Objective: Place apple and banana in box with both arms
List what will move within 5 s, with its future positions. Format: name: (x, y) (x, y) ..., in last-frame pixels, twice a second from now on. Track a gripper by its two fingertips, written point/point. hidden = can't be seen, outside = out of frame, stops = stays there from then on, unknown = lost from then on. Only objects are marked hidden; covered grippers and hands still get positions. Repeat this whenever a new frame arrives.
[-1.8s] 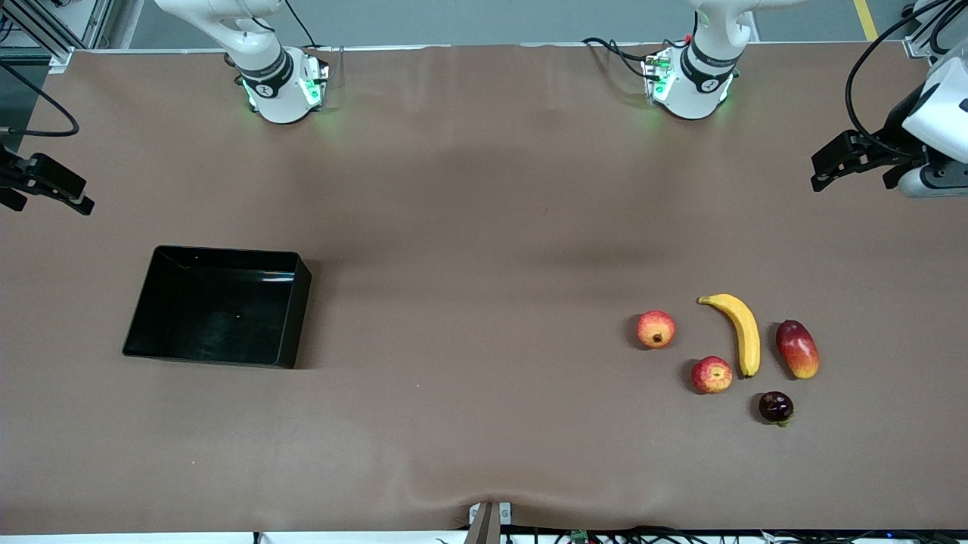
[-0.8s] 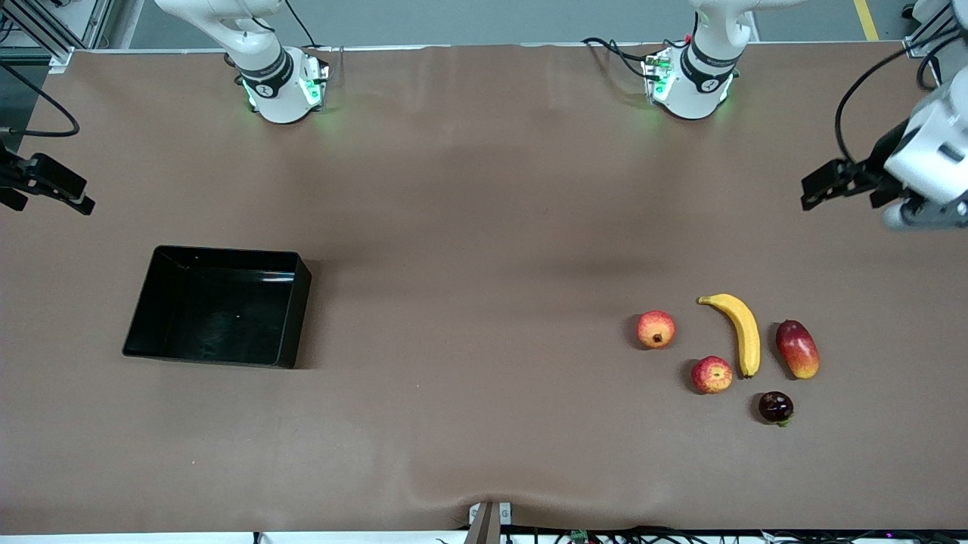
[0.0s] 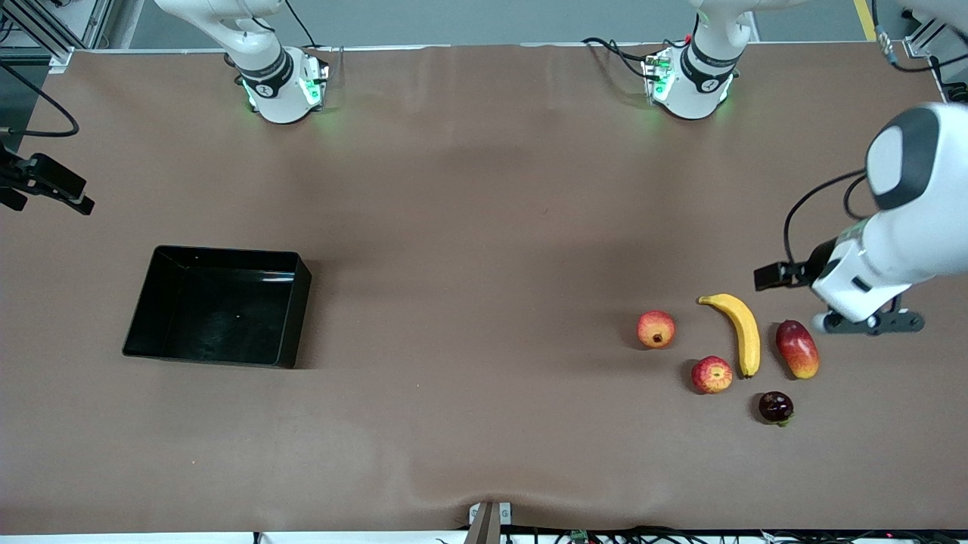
red apple: (711, 375) (711, 375) (711, 375) (711, 375) (711, 375) (711, 375) (711, 375) (711, 375) (713, 376) (705, 366) (695, 354)
robot's left gripper: (757, 287)/(810, 285) (727, 335)/(773, 333) (705, 364)/(747, 363) (698, 379)/(738, 377) (695, 383)/(734, 380) (695, 382)/(734, 380) (694, 380)/(733, 378) (693, 376)/(731, 374) (696, 376)/(726, 375) (704, 372)/(735, 371) (693, 358)/(727, 359)
robot's right gripper: (26, 205)/(88, 209) (28, 208)/(90, 213) (44, 233)/(103, 237) (62, 249)/(119, 254) (52, 258)/(110, 263) (89, 281)/(140, 287) (99, 305)/(144, 310) (110, 307)/(152, 311) (119, 305)/(159, 308) (125, 303)/(164, 306) (130, 302)/(168, 305)

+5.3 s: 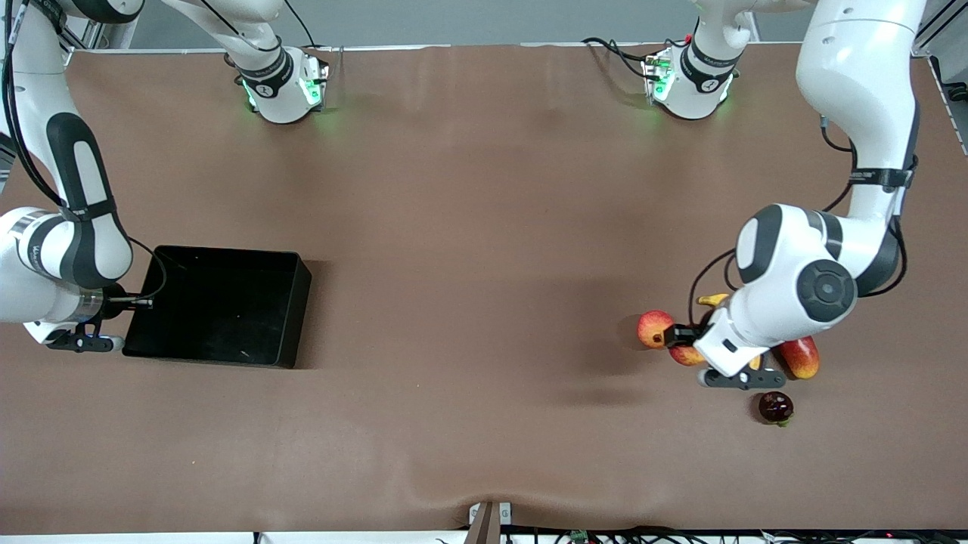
black box: (218, 307) (216, 307) (233, 314) (298, 305) (395, 287) (486, 272) (542, 272) stops
red apple: (688, 346) (667, 332) (669, 325) (675, 322) (677, 322) (679, 322) (679, 322) (669, 317) hidden hidden hidden
robot's left gripper: (671, 344)/(705, 345) (649, 330)/(684, 328) (653, 322)/(689, 321) (657, 320)/(693, 319) (660, 320)/(696, 319) (661, 320)/(698, 318) (660, 320)/(697, 318) (652, 315)/(689, 312) (605, 295)/(640, 288) (564, 277)/(596, 270) (566, 275)/(595, 269)
robot's right gripper: (140, 302)/(166, 304) (150, 306)/(152, 306) (159, 315)/(161, 315) (222, 308)/(224, 308) (308, 288)/(311, 288) (410, 261)/(414, 262) (473, 249)/(477, 249) (467, 256)/(483, 258) (428, 264)/(468, 271) (301, 297)/(342, 300) (190, 284)/(234, 284)

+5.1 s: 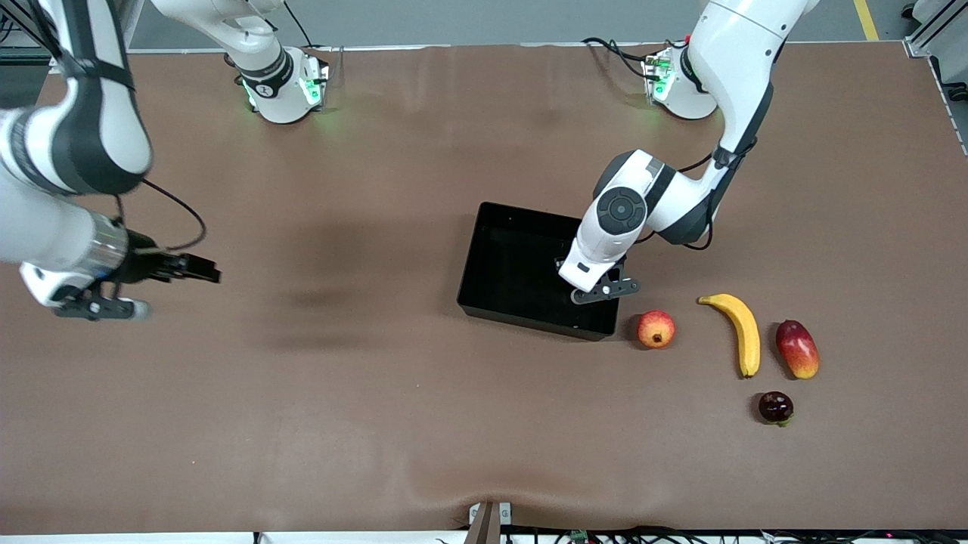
yellow banana: (741, 331) (741, 331) (741, 331) (741, 331) (741, 331) (741, 331) (741, 331) (749, 327) (744, 312) (641, 281) (568, 270)
robot's left gripper: (566, 274)/(595, 268) (563, 275)/(592, 270) (555, 279)/(594, 271) (614, 286)/(661, 274) (706, 319)/(748, 303) (726, 337)/(759, 320) (735, 337)/(765, 322) (740, 333)/(754, 327) (744, 311)/(762, 308) (641, 283)/(660, 281) (538, 251)/(556, 249)
robot's right gripper: (172, 277)/(217, 278) (102, 249)/(154, 248) (68, 209)/(124, 208) (47, 195)/(106, 196) (38, 197)/(97, 199) (24, 201)/(87, 204) (28, 203)/(90, 206) (29, 203)/(91, 206) (34, 206)/(96, 208) (53, 209)/(113, 210) (53, 208)/(113, 209)

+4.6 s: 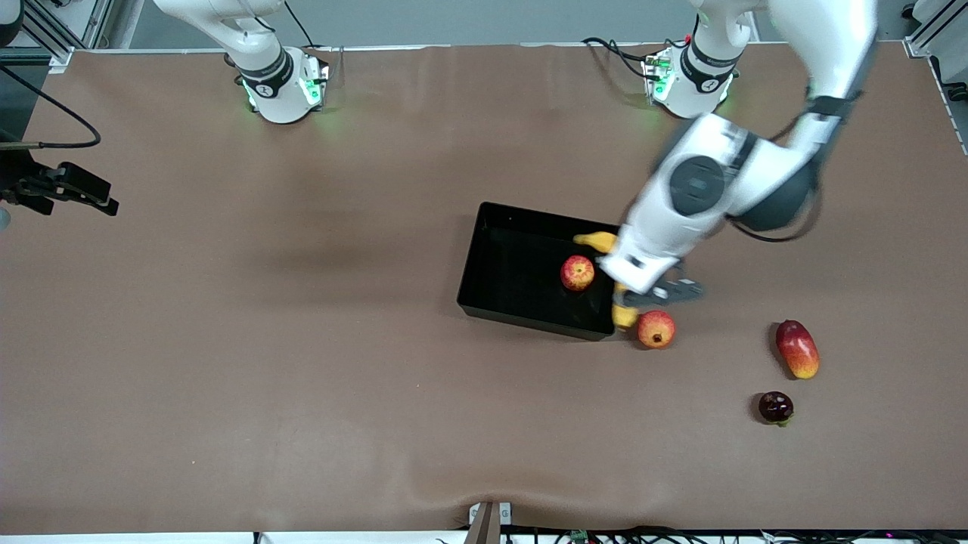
yellow banana: (617, 275) (556, 269) (519, 269) stops
robot's left gripper: (616, 275)/(635, 273) (530, 251)/(547, 249) (518, 263)/(534, 262) (513, 268)/(528, 268) (509, 281)/(541, 279) (538, 307)/(585, 302) (638, 296)/(693, 294) (735, 274)/(794, 265) (752, 247)/(816, 238) (792, 215)/(860, 210) (794, 178)/(862, 175)

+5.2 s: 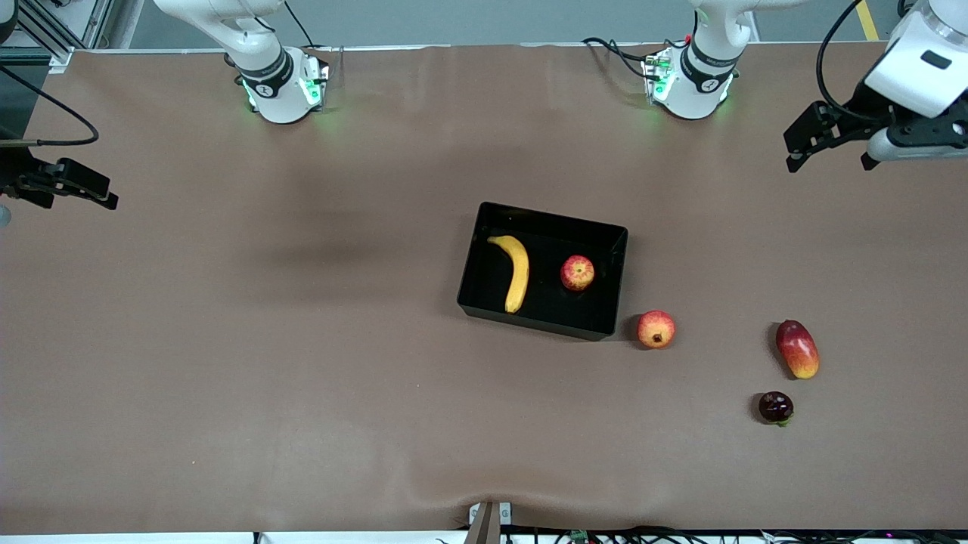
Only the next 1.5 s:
robot's left gripper: (791, 169)/(859, 167) (795, 160)/(863, 160) (811, 167)/(879, 166) (803, 172)/(871, 171)

